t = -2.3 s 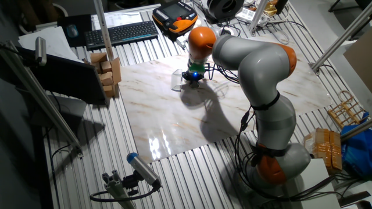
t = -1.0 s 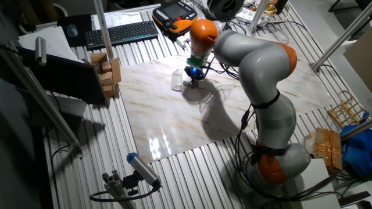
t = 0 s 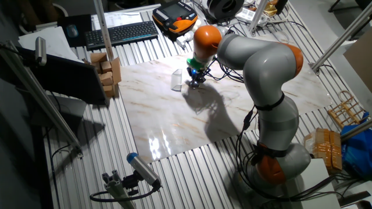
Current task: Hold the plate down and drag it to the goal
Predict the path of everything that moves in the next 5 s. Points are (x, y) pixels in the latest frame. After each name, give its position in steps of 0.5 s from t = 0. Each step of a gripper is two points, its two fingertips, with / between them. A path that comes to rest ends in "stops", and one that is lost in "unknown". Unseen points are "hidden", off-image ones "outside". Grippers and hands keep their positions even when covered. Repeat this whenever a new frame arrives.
gripper: (193, 82)/(193, 82) (193, 82)/(193, 82) (194, 83)/(194, 83) (194, 83)/(194, 83) (197, 83)/(197, 83) (200, 84)/(200, 84) (201, 84)/(201, 84) (201, 85)/(201, 85) (201, 85)/(201, 85) stops

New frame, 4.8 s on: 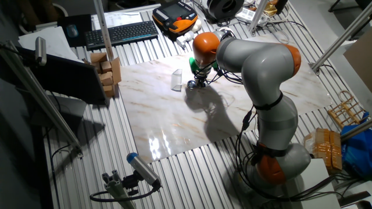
small round metal plate: (192, 84) (190, 84) (188, 85) (186, 85) (186, 85) (184, 85) (183, 85) (181, 84) stops
gripper: (199, 85)/(199, 85) (197, 86)/(197, 86) (194, 86)/(194, 86) (193, 86)/(193, 86) (193, 86)/(193, 86) (191, 87)/(191, 87) (189, 87)/(189, 87) (188, 87)/(188, 87) stops

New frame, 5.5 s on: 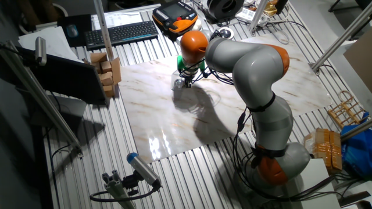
gripper: (186, 86)/(186, 86) (186, 86)/(186, 86) (188, 84)/(188, 84) (189, 84)/(189, 84) (190, 83)/(190, 83) (195, 79)/(195, 79) stops

